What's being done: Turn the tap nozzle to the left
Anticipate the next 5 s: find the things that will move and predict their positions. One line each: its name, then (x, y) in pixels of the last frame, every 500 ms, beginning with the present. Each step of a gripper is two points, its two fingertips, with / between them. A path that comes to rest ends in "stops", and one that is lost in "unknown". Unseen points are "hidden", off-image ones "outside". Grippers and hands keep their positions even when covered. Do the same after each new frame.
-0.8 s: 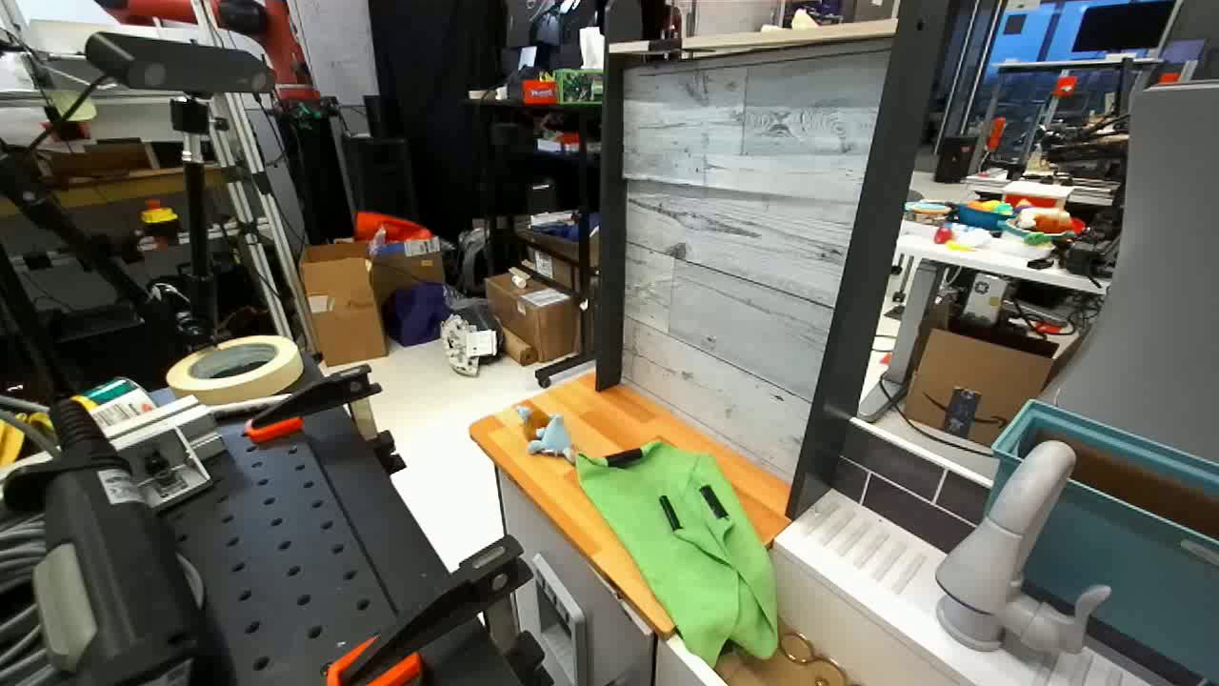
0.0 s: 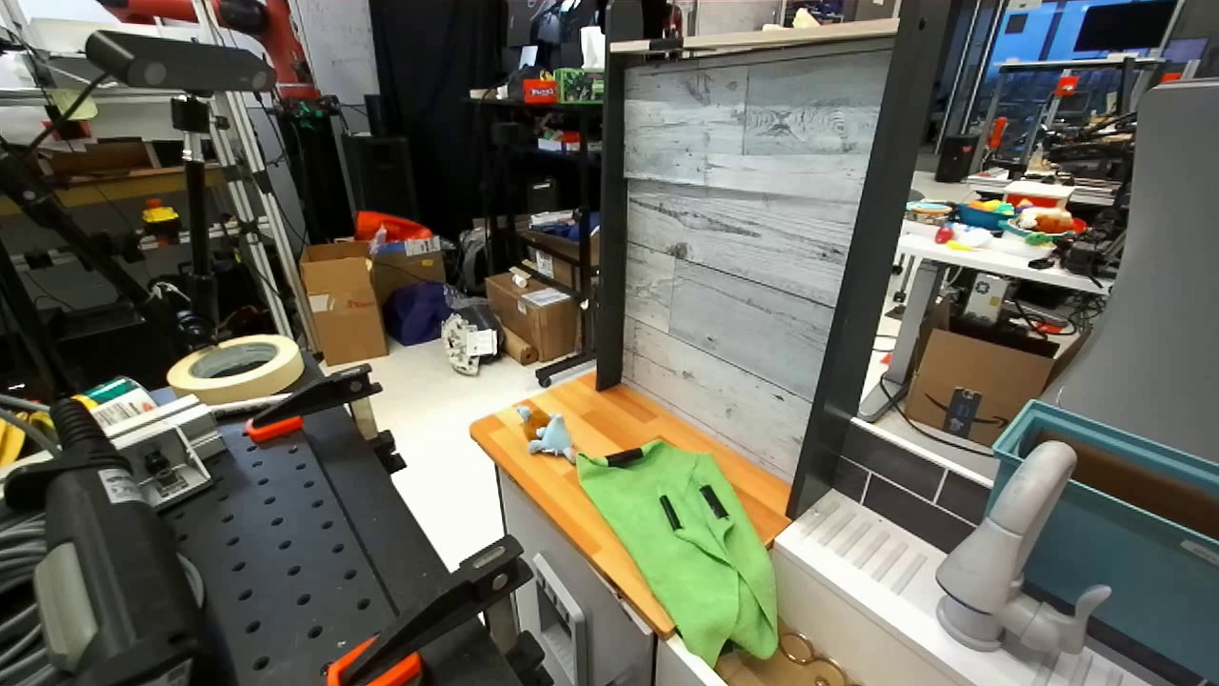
gray curved tap nozzle: (1004, 532) (1004, 532) (1004, 532) (1004, 532) (1004, 532) (1004, 532) (996, 529) (983, 515) (974, 497) (973, 481) (974, 475)
gripper: outside (786, 98)/(667, 119) (892, 296)/(755, 270) (1025, 434)/(861, 375) (1087, 552)/(915, 462) (1088, 574)/(935, 479) (1032, 551)/(967, 507) (998, 529)/(966, 506) (949, 494)/(931, 473) (922, 448)/(917, 430) (927, 431)/(927, 412)

